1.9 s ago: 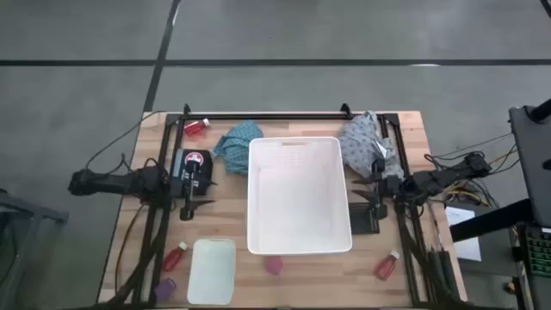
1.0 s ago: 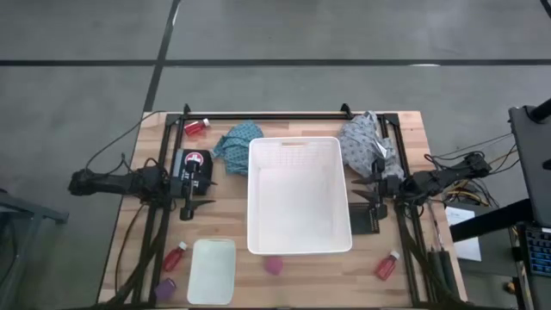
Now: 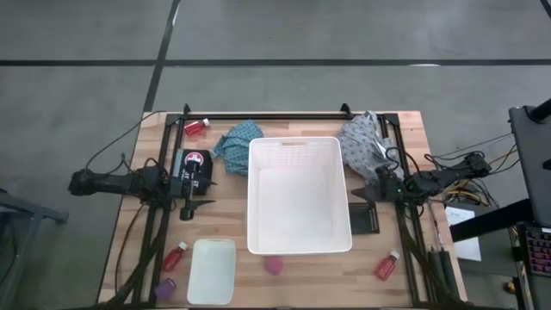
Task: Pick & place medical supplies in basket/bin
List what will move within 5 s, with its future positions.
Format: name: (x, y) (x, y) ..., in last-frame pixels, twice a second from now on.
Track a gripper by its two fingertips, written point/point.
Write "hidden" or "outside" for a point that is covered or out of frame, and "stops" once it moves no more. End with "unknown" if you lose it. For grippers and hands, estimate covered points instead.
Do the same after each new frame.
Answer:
robot's right gripper: (354, 191)/(352, 192) (357, 198)/(354, 198) (373, 209)/(367, 208) (368, 206)/(362, 202) (359, 211)/(354, 205) (364, 196)/(361, 188) (360, 165)/(361, 158) (352, 174)/(354, 166) (355, 172)/(358, 165) (358, 173)/(361, 167) (354, 178)/(358, 169)

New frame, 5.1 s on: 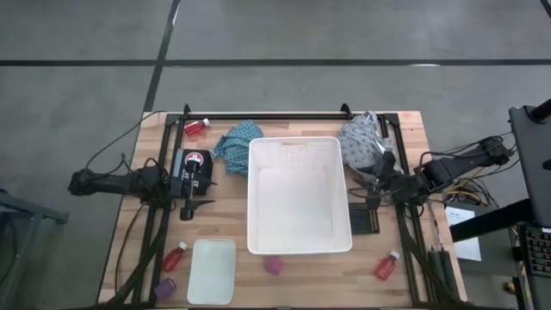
robot's right gripper: (354, 180)/(358, 171) (350, 183)/(354, 173) (344, 185)/(348, 173) (340, 186)/(343, 174) (336, 190)/(337, 177) (334, 191)/(336, 178) (335, 190)/(337, 179) (335, 189)/(337, 180) (335, 188)/(336, 181) (337, 186)/(338, 178) (340, 183)/(341, 175)

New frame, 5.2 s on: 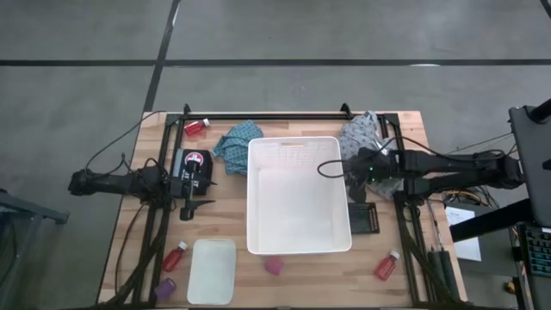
robot's right gripper: (341, 182)/(343, 174) (345, 189)/(347, 180) (351, 197)/(352, 189) (348, 196)/(351, 187) (342, 196)/(346, 184) (340, 196)/(344, 186) (338, 197)/(342, 188) (339, 197)/(342, 191) (340, 197)/(341, 195) stops

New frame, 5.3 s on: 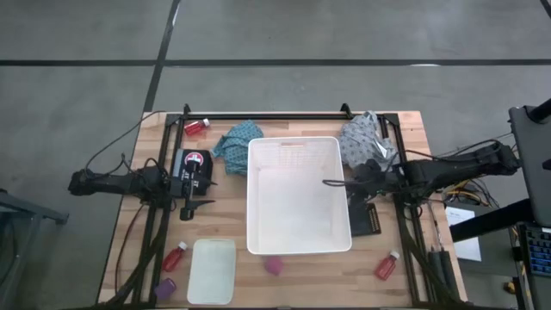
robot's right gripper: (346, 188)/(346, 187) (356, 193)/(356, 193) (362, 210)/(362, 209) (366, 212)/(367, 212) (367, 217)/(367, 217) (366, 218)/(367, 217) (367, 219)/(368, 218) (366, 219)/(370, 217) (366, 218)/(370, 215) (363, 214)/(367, 211) (362, 221)/(365, 217)

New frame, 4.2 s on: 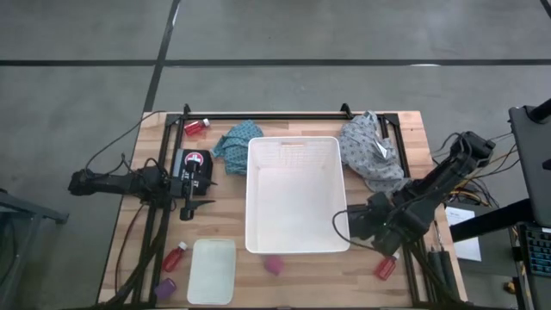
robot's right gripper: (365, 215)/(369, 213) (361, 215)/(364, 212) (363, 225)/(365, 221) (367, 251)/(367, 245) (364, 273)/(363, 269) (343, 289)/(343, 285) (311, 302)/(312, 298) (290, 291)/(292, 288) (280, 280)/(283, 276) (277, 280)/(280, 276) (276, 279)/(279, 274)

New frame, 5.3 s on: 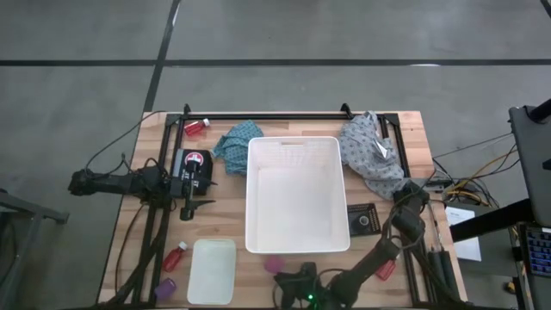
pink bandage roll: (274, 265) (274, 265) (274, 265) (274, 265) (274, 265) (274, 265) (273, 264) (283, 271) (300, 282) (318, 294) (331, 304)
robot's right gripper: (275, 277)/(278, 275) (275, 278)/(278, 276) (276, 277)/(280, 275) (275, 277)/(280, 274) (275, 273)/(281, 271) (273, 271)/(278, 268) (274, 271)/(276, 270) (277, 277)/(278, 277) (292, 294)/(293, 293) (323, 302)/(324, 301) outside

